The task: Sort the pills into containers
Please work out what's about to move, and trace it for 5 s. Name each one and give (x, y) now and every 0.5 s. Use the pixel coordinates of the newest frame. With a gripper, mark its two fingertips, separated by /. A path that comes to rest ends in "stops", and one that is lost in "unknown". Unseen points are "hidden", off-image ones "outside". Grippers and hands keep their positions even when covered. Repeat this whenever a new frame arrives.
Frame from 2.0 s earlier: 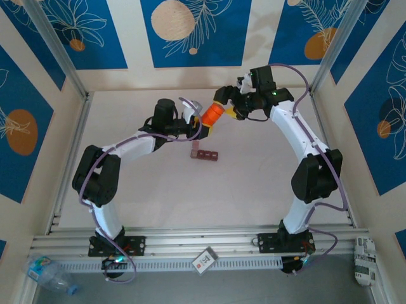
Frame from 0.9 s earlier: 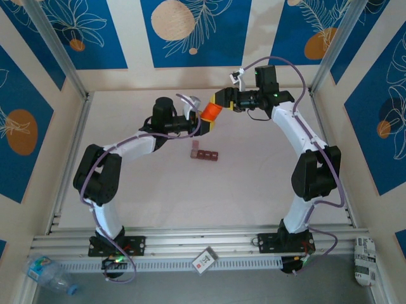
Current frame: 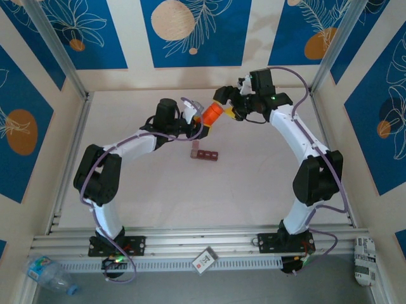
orange bottle cap: (218, 108) (218, 108) (216, 104) (214, 100) (218, 107) (218, 108) (218, 108) (218, 105) (215, 104) (221, 112) (221, 108)
robot's right gripper: (213, 100)/(224, 111) (213, 105)/(220, 111) (212, 101)/(217, 103) (214, 99)/(224, 106) (214, 99)/(225, 110) (211, 102)/(221, 111) (213, 104)/(220, 111) (213, 102)/(219, 104) (224, 94)/(234, 104) (216, 101)/(227, 114) (217, 106)/(224, 114)

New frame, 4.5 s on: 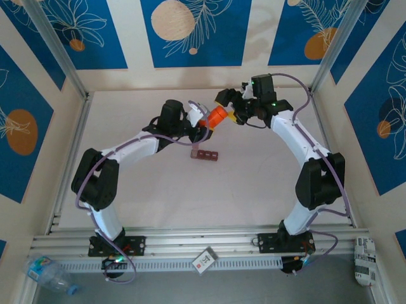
orange pill bottle: (212, 120) (211, 117) (211, 115) (211, 115) (211, 117) (211, 119) (211, 120) (211, 115) (209, 111) (211, 116) (212, 118)
orange bottle cap: (221, 112) (221, 108) (220, 105) (220, 105) (220, 108) (221, 110) (221, 111) (220, 105) (219, 101) (220, 107) (222, 109)
robot's left gripper: (208, 122)/(214, 130) (208, 122)/(214, 130) (208, 120)/(213, 127) (207, 115)/(212, 121) (204, 120)/(211, 127) (206, 121)/(212, 129) (206, 122)/(213, 129) (210, 117)/(215, 123) (206, 115)/(212, 122) (207, 120)/(213, 127) (207, 121)/(214, 128)
robot's right gripper: (216, 101)/(227, 114) (217, 106)/(224, 114) (217, 103)/(222, 107) (225, 91)/(234, 99) (224, 97)/(234, 110) (216, 103)/(225, 114) (215, 106)/(221, 114) (217, 100)/(223, 103) (226, 94)/(235, 103) (219, 99)/(229, 111) (217, 104)/(224, 112)

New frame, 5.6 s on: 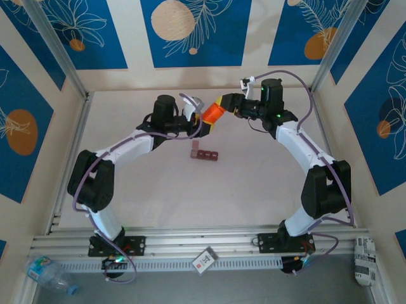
orange bottle cap: (220, 106) (221, 107) (222, 113) (224, 114) (223, 109) (222, 105) (220, 106) (222, 108) (223, 108) (223, 107) (227, 101)
robot's right gripper: (218, 101)/(223, 104) (224, 95)/(233, 102) (221, 102)/(230, 114) (218, 108)/(225, 117) (220, 105)/(225, 111) (219, 100)/(222, 102) (221, 95)/(229, 103) (226, 99)/(234, 113) (220, 105)/(227, 117) (221, 107)/(225, 114) (227, 97)/(231, 99)

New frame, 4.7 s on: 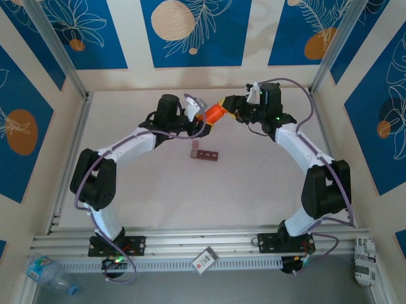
orange pill bottle: (212, 116) (214, 112) (210, 116) (204, 119) (198, 122) (192, 125) (189, 130) (185, 133) (184, 134) (184, 134) (183, 139)
orange bottle cap: (223, 106) (230, 96) (249, 121) (245, 139) (243, 151) stops
robot's left gripper: (208, 119)/(214, 126) (213, 118)/(217, 123) (207, 121)/(211, 127) (199, 126)/(205, 131) (191, 124)/(199, 130) (186, 132)/(194, 137) (182, 136)/(191, 141) (178, 140)/(186, 145) (177, 140)/(186, 145) (177, 140)/(186, 145) (176, 146)/(184, 150)
robot's right gripper: (221, 103)/(226, 108) (229, 96)/(234, 98) (244, 119)/(251, 123) (245, 145)/(253, 149) (241, 149)/(254, 156) (229, 139)/(239, 144) (220, 143)/(223, 144) (216, 143)/(218, 143) (213, 151)/(215, 152) (212, 155)/(214, 156) (214, 140)/(225, 143)

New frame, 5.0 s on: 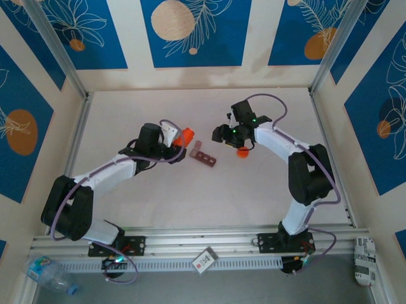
orange pill bottle: (183, 139) (182, 144) (183, 148) (184, 151) (186, 151) (187, 151) (188, 151) stops
robot's left gripper: (176, 145)/(184, 150) (176, 151)/(184, 156) (175, 155)/(184, 160) (177, 159)/(186, 164) (177, 158)/(186, 164) (178, 156)/(186, 162) (177, 158)/(186, 164) (177, 156)/(185, 162) stops
robot's right gripper: (214, 139)/(225, 143) (211, 150)/(228, 150) (214, 157)/(230, 157) stops

